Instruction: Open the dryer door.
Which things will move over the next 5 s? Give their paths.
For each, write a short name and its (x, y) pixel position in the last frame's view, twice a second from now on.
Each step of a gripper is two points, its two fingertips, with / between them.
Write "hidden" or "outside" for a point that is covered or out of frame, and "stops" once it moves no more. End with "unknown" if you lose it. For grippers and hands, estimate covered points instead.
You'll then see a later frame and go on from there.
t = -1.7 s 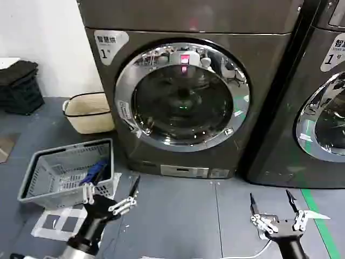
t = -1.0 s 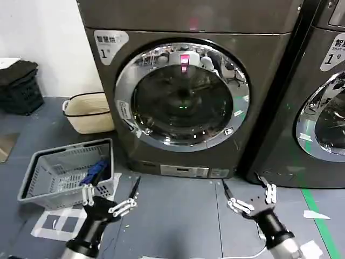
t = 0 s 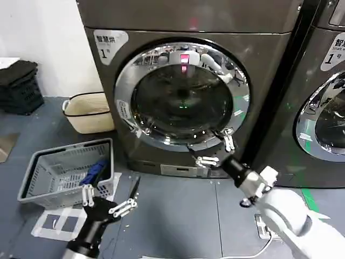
left gripper: (106, 165)/(140, 176) (106, 164)/(139, 176) (105, 164)/(139, 176) (105, 164)/(138, 176) (104, 163)/(138, 176) (104, 163)/(137, 176) (103, 163)/(137, 176) (103, 163)/(137, 175) (102, 163)/(137, 176) (100, 164)/(136, 175) (97, 166)/(134, 174)
right gripper: (187, 146)/(212, 129) (168, 138)/(193, 121) (151, 130)/(176, 113) (142, 127)/(166, 111) (135, 123)/(160, 109) (127, 123)/(154, 109) (122, 123)/(144, 109) (120, 121)/(140, 108) (120, 122)/(138, 108) (119, 128)/(136, 110) (118, 137)/(133, 112)

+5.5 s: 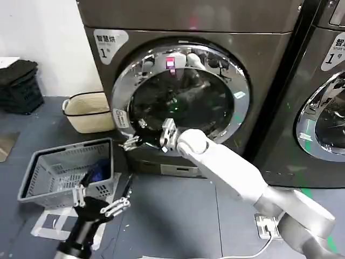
round chrome and glass dryer door: (181, 100) (179, 106) (177, 113) (179, 121) (185, 129) (190, 136) (196, 141) (204, 147) (220, 155) (251, 164) (285, 167)
left gripper: (94, 167)/(133, 173) (81, 161)/(115, 169) (70, 153)/(100, 165) (77, 146)/(103, 163) (93, 140)/(115, 159) (127, 141)/(138, 167) (157, 141)/(160, 173) (175, 142)/(178, 175) (195, 142)/(200, 173) (218, 139)/(226, 168) (237, 137)/(248, 165)
right gripper: (117, 145)/(130, 114) (112, 156)/(129, 126) (109, 173)/(131, 141) (118, 196)/(138, 157) (131, 220)/(147, 172) (175, 200)/(194, 165) (210, 184)/(232, 159) outside outside outside outside

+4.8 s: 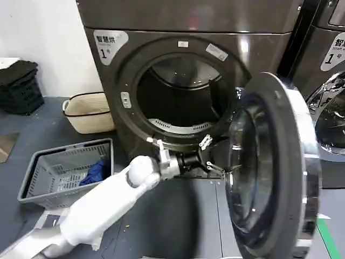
round chrome and glass dryer door: (274, 167) (298, 164) (309, 151) (309, 135) stops
left gripper: (230, 138)/(241, 166) (247, 135)/(258, 164) (259, 134)/(272, 162) (264, 134)/(277, 161) (255, 136)/(268, 162) (197, 125)/(219, 144) (156, 133)/(174, 145) (114, 140)/(130, 146) (88, 150)/(105, 146) (66, 160)/(85, 147) (62, 165)/(81, 150)

